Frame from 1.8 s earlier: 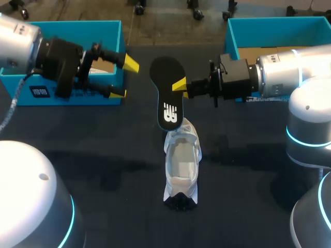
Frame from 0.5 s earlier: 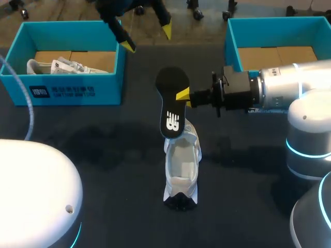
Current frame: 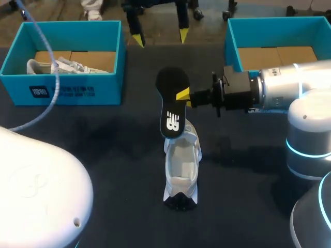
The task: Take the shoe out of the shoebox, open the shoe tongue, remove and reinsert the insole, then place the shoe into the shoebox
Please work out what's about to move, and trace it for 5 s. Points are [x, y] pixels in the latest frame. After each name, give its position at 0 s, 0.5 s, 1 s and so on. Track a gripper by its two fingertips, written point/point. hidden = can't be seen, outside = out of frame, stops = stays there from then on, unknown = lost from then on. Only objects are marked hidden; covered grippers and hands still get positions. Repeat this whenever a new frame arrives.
black insole with white logo: [173, 102] [173, 102] [173, 102] [173, 102] [173, 102] [173, 102] [173, 101] [172, 101] [170, 104] [166, 106] [165, 106]
robot's left gripper: [180, 42]/[146, 45] [188, 43]/[153, 44] [174, 42]/[139, 51] [161, 46]/[130, 63] [156, 44]/[125, 63] [143, 48]/[122, 74] [136, 58]/[121, 87] [149, 77]/[139, 106] [143, 79]/[143, 109] [152, 84]/[155, 110] [162, 86]/[162, 103]
robot's right gripper: [177, 99]/[177, 100] [177, 99]/[177, 100] [177, 99]/[177, 100] [177, 99]/[177, 100] [176, 99]/[177, 100] [176, 99]/[177, 100] [176, 99]/[177, 100] [175, 99]/[175, 99] [174, 102]/[174, 103] [170, 103]/[170, 104] [169, 104]/[169, 105]

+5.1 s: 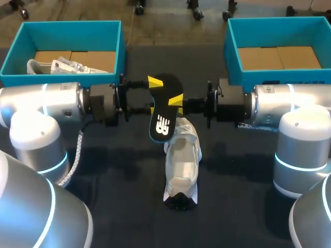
black insole with white logo: [165, 106] [165, 106] [165, 105] [165, 110] [161, 126] [155, 135] [159, 152] [158, 166] [155, 175] [153, 176] [152, 177]
robot's left gripper: [162, 86]/[163, 103] [165, 90]/[165, 99] [168, 94]/[168, 95] [169, 98]/[169, 98] [166, 114]/[166, 115] [164, 127]/[164, 128] [171, 143]/[170, 143] [171, 158]/[170, 158] [170, 166]/[169, 167] [171, 170]/[170, 171] [163, 169]/[163, 170]
robot's right gripper: [169, 104]/[169, 105] [169, 104]/[169, 105] [169, 104]/[169, 105] [170, 100]/[171, 110] [187, 95]/[191, 116] [194, 106]/[203, 116] [200, 128]/[211, 126] [199, 140]/[211, 127] [193, 163]/[202, 140] [193, 173]/[199, 151] [189, 185]/[194, 161]

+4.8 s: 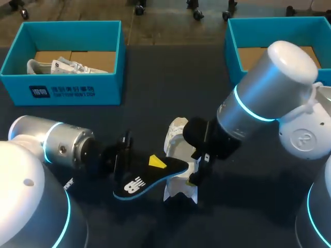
black insole with white logo: [152, 177] [152, 177] [154, 177] [157, 178] [159, 178] [161, 178] [163, 178] [165, 176] [166, 174] [168, 168] [175, 166]
robot's left gripper: [164, 170]/[164, 171] [164, 170]/[164, 171] [169, 173]/[168, 174] [168, 172]/[168, 173] [170, 173]/[170, 173] [172, 174]/[171, 175] [172, 173]/[172, 174] [173, 172]/[173, 173] [173, 171]/[173, 171] [174, 167]/[174, 167] [179, 166]/[179, 167]
robot's right gripper: [189, 184]/[194, 160] [189, 181]/[195, 157] [197, 180]/[203, 156] [203, 184]/[209, 158] [208, 187]/[213, 161] [207, 187]/[212, 162] [207, 187]/[212, 162] [207, 187]/[212, 162] [205, 186]/[209, 161] stops

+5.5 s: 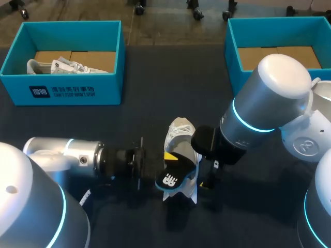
black insole with white logo: [176, 171] [176, 167] [177, 164] [177, 162] [179, 162] [180, 161] [180, 160] [180, 159] [180, 157] [181, 156] [182, 155]
robot's left gripper: [177, 162]/[177, 170] [180, 165]/[179, 174] [183, 168]/[182, 169] [183, 166]/[183, 167] [185, 161]/[183, 174] [184, 172]/[184, 173] [186, 166]/[186, 167] [183, 157]/[181, 172] [182, 167]/[182, 168] [184, 166]/[184, 166] [188, 163]/[187, 171]

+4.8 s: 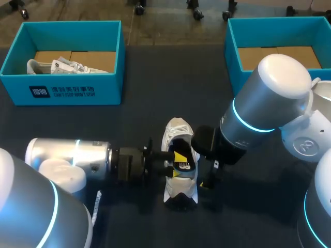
black insole with white logo: [182, 156] [182, 155] [182, 154] [182, 153] [181, 154] [175, 155] stops
robot's left gripper: [186, 163]/[185, 168] [189, 167]/[189, 168] [189, 164]/[189, 165] [191, 161]/[190, 169] [185, 169]/[185, 170] [186, 162]/[183, 175] [184, 153]/[177, 174] [186, 159]/[178, 175] [177, 157]/[164, 174] [172, 147]/[156, 162] [166, 145]/[149, 155]
robot's right gripper: [204, 186]/[208, 161] [204, 186]/[208, 161] [204, 186]/[208, 161] [204, 186]/[208, 161] [204, 186]/[208, 161] [204, 186]/[208, 161] [204, 186]/[208, 161] [204, 186]/[208, 161] [207, 186]/[211, 161] [235, 180]/[237, 153] [256, 182]/[257, 154]

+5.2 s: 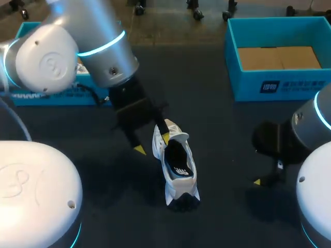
robot's left gripper: [164, 144]/[146, 152] [152, 149]/[151, 150] [149, 151]/[149, 151] [158, 163]/[158, 163] [163, 161]/[163, 161] [164, 151]/[164, 151] [166, 160]/[166, 160] [173, 174]/[173, 174] [175, 183]/[175, 183] [181, 179]/[181, 179] [182, 184]/[182, 184]

